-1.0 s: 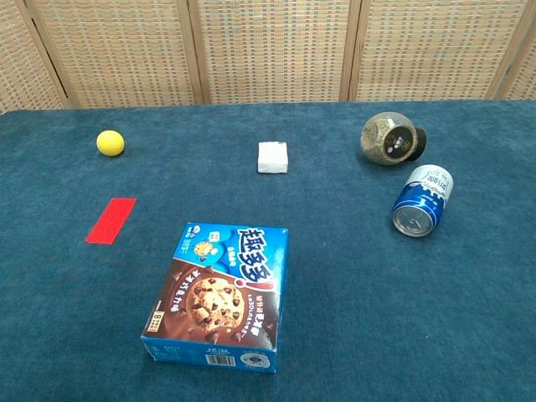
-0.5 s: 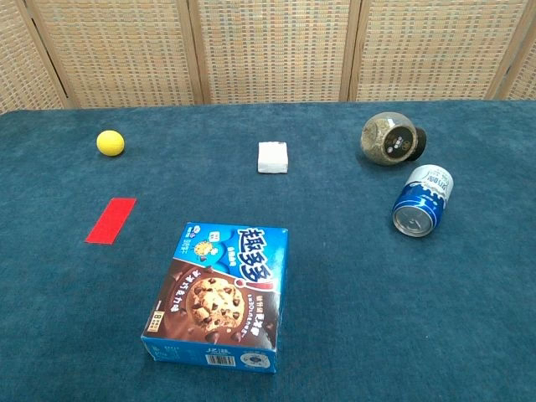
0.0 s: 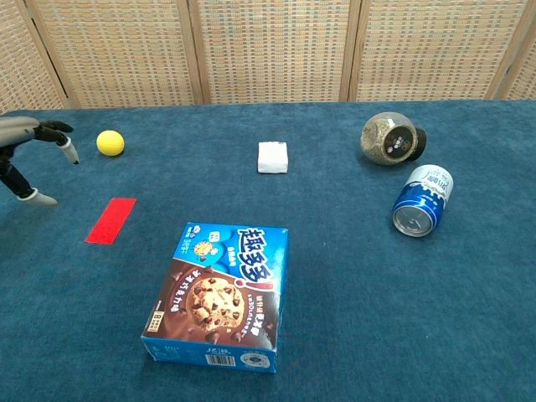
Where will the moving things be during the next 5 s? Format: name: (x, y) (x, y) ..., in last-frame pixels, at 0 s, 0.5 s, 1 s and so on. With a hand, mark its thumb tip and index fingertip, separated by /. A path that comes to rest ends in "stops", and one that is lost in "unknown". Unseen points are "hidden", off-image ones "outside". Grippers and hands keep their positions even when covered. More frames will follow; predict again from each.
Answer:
five-fingered robot hand: (55, 203)/(76, 162) (96, 193)/(110, 177) (111, 197)/(124, 190) (115, 202)/(127, 196) (115, 204)/(127, 198) (116, 200)/(126, 196) (114, 200)/(120, 191) (119, 202)/(124, 195) (121, 202)/(126, 197) (121, 207)/(121, 202) (121, 204)/(121, 200)

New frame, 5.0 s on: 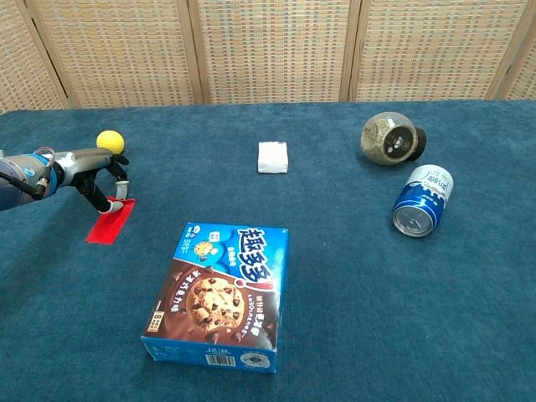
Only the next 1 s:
red tape strip: (111, 220) (106, 223) (83, 230)
five-fingered robot hand: (121, 204)/(121, 200) (112, 213)/(113, 208) (74, 218)/(75, 213)

